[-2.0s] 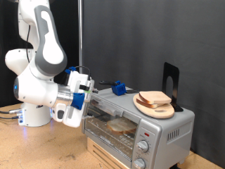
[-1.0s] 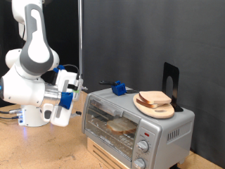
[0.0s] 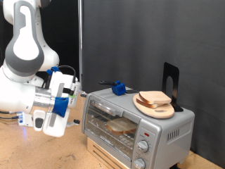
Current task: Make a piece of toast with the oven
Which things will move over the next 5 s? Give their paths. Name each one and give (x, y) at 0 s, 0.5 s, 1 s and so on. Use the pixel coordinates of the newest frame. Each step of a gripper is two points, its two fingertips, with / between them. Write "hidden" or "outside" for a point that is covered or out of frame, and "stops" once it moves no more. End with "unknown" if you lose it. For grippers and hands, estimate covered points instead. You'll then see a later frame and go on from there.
gripper: (79, 121)/(86, 98) (87, 135)/(94, 111) (91, 139)/(98, 114) (89, 143)/(94, 118) (93, 156)/(102, 133) (97, 161)/(107, 140) outside/(122, 154) outside/(122, 156) outside/(129, 157) outside/(134, 154) outside/(137, 153)

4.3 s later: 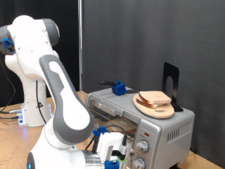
gripper: outside/(132, 155) outside/(137, 153) outside/(139, 154) outside/(141, 156) (138, 166)/(139, 160) (138, 167)/(139, 161) (140, 168)/(140, 162) (139, 168)/(140, 162) outside/(141, 156) outside/(137, 152) outside/(137, 152)

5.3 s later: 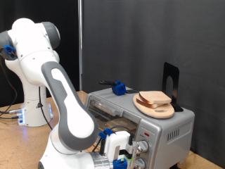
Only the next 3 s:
gripper: outside/(138, 154) (136, 167)/(137, 164) (136, 167)/(137, 164) (137, 167)/(137, 164) (137, 167)/(136, 164) (137, 167)/(136, 164) outside/(138, 158)

